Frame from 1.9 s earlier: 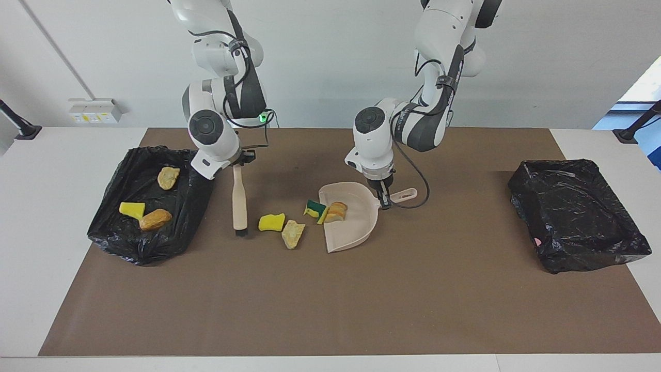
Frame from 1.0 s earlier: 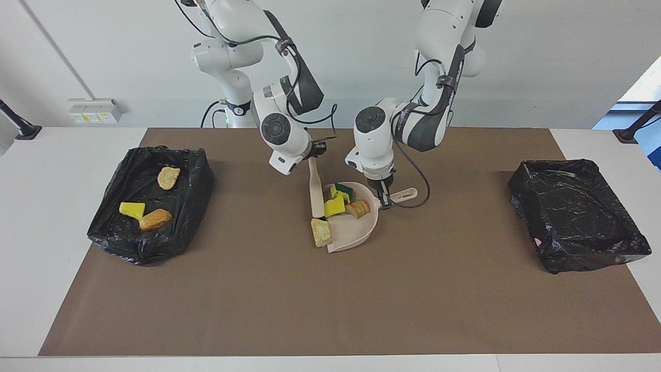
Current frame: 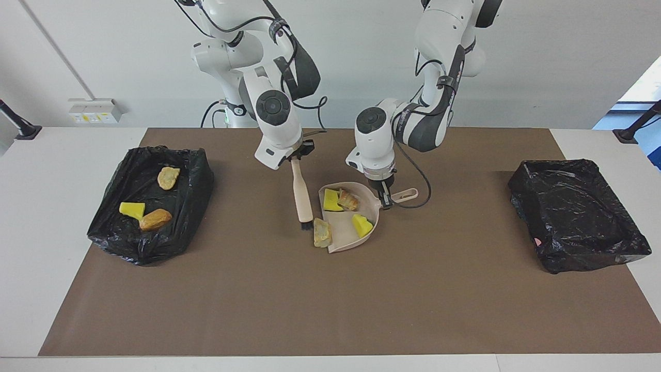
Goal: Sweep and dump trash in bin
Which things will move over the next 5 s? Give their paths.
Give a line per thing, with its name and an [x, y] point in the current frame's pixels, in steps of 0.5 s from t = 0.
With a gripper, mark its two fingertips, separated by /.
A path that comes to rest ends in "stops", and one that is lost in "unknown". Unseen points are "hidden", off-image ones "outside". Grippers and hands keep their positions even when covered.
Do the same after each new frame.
wooden-handled brush: [301, 193] [317, 198] [332, 200] [335, 189] [313, 178] [309, 166] [327, 159] [324, 157] [323, 154] stops
beige dustpan: [354, 214] [359, 214] [363, 214] [362, 214] [367, 212] [398, 213] [467, 209] [541, 194] [600, 181] [625, 187] [634, 182]
yellow and green sponge: [362, 224] [366, 224] [371, 223] [371, 223] [376, 224] [408, 225] [483, 220] [562, 204] [623, 191] [634, 201] [613, 202]
yellow and green sponge: [333, 199] [339, 198] [344, 197] [346, 193] [348, 194] [376, 194] [439, 189] [509, 175] [567, 164] [585, 173] [561, 184]
brown croissant piece: [348, 199] [354, 198] [359, 197] [360, 197] [367, 198] [397, 198] [461, 192] [532, 178] [590, 165] [608, 174] [581, 182]
pale bread piece: [321, 233] [335, 227] [348, 221] [354, 215] [354, 215] [383, 217] [453, 212] [530, 197] [588, 184] [599, 197] [573, 208]
robot's left gripper: [383, 201]/[386, 209] [387, 202]/[390, 209] [389, 198]/[393, 205] [390, 199]/[393, 207] [394, 202]/[396, 209] [423, 203]/[425, 211] [508, 192]/[513, 200] [579, 177]/[587, 184] [651, 158]/[660, 165] outside outside
robot's right gripper: [290, 160]/[297, 158] [292, 180]/[300, 178] [321, 165]/[328, 163] [326, 154]/[333, 152] [303, 140]/[311, 139] [303, 131]/[311, 131] [329, 128]/[336, 128] [321, 126]/[328, 127] stops

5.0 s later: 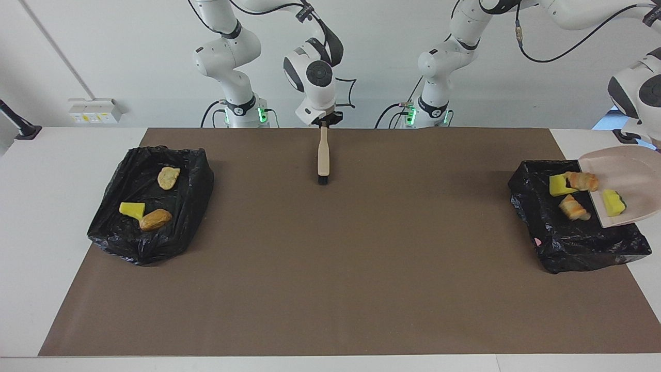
beige dustpan: [632, 183] [651, 171] [658, 165] [607, 189] [542, 213] [465, 238] [405, 245] [353, 239] [333, 251] [325, 248] [323, 247]
yellow and green sponge: [612, 203] [613, 202] [587, 205] hidden [587, 205] stops
brown croissant piece: [582, 181] [571, 189] [571, 189] hidden hidden [571, 189] stops
robot's left gripper: outside outside outside [655, 161]/outside [579, 184]/[589, 191] [487, 202]/[496, 208] [415, 207]/[425, 210] [358, 203]/[368, 204] [327, 217]/[337, 217] [317, 214]/[327, 213] [314, 214]/[323, 214]
robot's right gripper: [321, 126]/[327, 126] [320, 127]/[327, 127] [318, 127]/[329, 127] [313, 127]/[337, 126] [303, 145]/[329, 146] [279, 159]/[308, 159] [246, 165]/[277, 164] [196, 153]/[231, 153] [145, 114]/[186, 116] [142, 99]/[182, 100] [150, 100]/[187, 100]

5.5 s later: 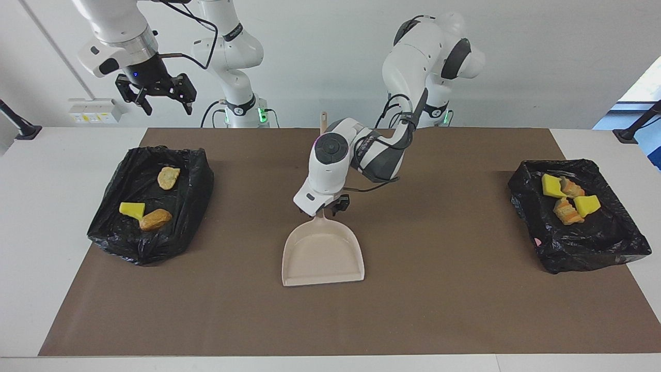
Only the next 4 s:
robot's left gripper: [311, 215]/[333, 214] [340, 196]/[372, 197] [417, 163]/[452, 163] [458, 134]/[496, 134] [481, 118]/[521, 119] [489, 117]/[529, 120] [493, 111]/[532, 114] stops

